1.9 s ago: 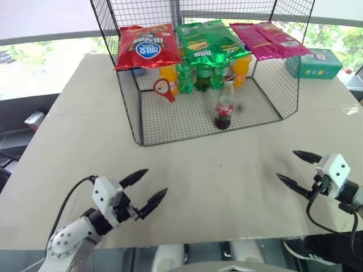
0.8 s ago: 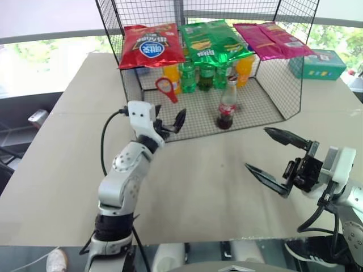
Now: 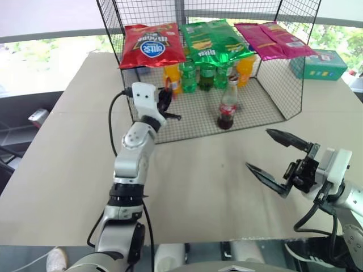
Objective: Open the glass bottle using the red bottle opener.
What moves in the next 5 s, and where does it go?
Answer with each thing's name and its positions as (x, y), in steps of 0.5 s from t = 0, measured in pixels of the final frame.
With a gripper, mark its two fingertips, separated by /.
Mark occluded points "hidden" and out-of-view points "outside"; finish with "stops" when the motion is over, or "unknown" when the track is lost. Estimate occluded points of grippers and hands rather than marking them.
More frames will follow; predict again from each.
red bottle opener: (169, 88) (174, 88) (199, 112) (203, 128) (214, 133) (246, 128) (263, 127) (263, 128) (263, 130) (258, 131) (261, 127)
glass cola bottle: (228, 105) (228, 105) (225, 104) (225, 104) (226, 104) (228, 103) (230, 104) (231, 104) (217, 126) (227, 131) (232, 134)
red bottle cap: (233, 78) (233, 78) (229, 78) (229, 78) (230, 78) (232, 77) (235, 78) (237, 78) (217, 98) (231, 104) (241, 110)
left gripper: (166, 88)/(171, 89) (170, 87)/(174, 88) (191, 110)/(194, 113) (196, 125)/(199, 128) (201, 131)/(206, 148) (209, 115)/(223, 136) (218, 100)/(236, 116) (226, 95)/(241, 108) (212, 115)/(226, 131) (225, 119)/(237, 136) (233, 120)/(244, 140)
right gripper: (266, 130)/(246, 163) (264, 131)/(244, 163) (225, 125)/(211, 151) (212, 137)/(203, 150) (216, 141)/(209, 147) (245, 137)/(239, 141) (260, 136)/(254, 138) (261, 137)/(255, 140) (260, 139)/(254, 142) (258, 138)/(251, 141) (261, 134)/(254, 137)

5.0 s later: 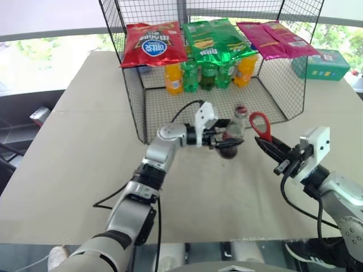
red bottle opener: (261, 127) (264, 126) (264, 119) (258, 112) (248, 117) (241, 116) (242, 116) (241, 116) (240, 116) (243, 114) (241, 112)
red bottle cap: (242, 110) (240, 114) (239, 111) (237, 112) (237, 112) (235, 112) stops
right gripper: (261, 134)/(254, 137) (264, 132)/(258, 135) (265, 126)/(258, 129) (263, 117)/(254, 121) (253, 117)/(247, 122) (249, 114)/(245, 124) (250, 114)/(245, 125) (250, 114)/(245, 125) (249, 113)/(245, 125) (253, 107)/(253, 119) (250, 104)/(251, 117)

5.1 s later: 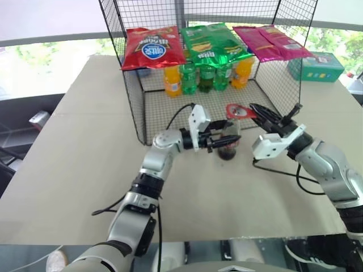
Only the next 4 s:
red bottle opener: (240, 112) (241, 112) (244, 111) (246, 108) (244, 109) (242, 114) (246, 109) (263, 105) (284, 109)
red bottle cap: (233, 111) (234, 111) (236, 110) (239, 107) (237, 108) (233, 112) (238, 111) hidden (198, 140)
left gripper: (232, 122)/(241, 137) (232, 122)/(241, 137) (232, 121)/(243, 139) (231, 119)/(244, 141) (231, 119)/(244, 142) (230, 120)/(244, 142) (232, 120)/(244, 142) (226, 116)/(238, 139) (214, 109)/(226, 134)
right gripper: (250, 104)/(251, 116) (250, 104)/(251, 116) (252, 104)/(253, 116) (255, 103)/(255, 115) (253, 103)/(253, 115) (250, 108)/(250, 121) (255, 104)/(254, 116) (270, 105)/(266, 114) (289, 116)/(281, 118)

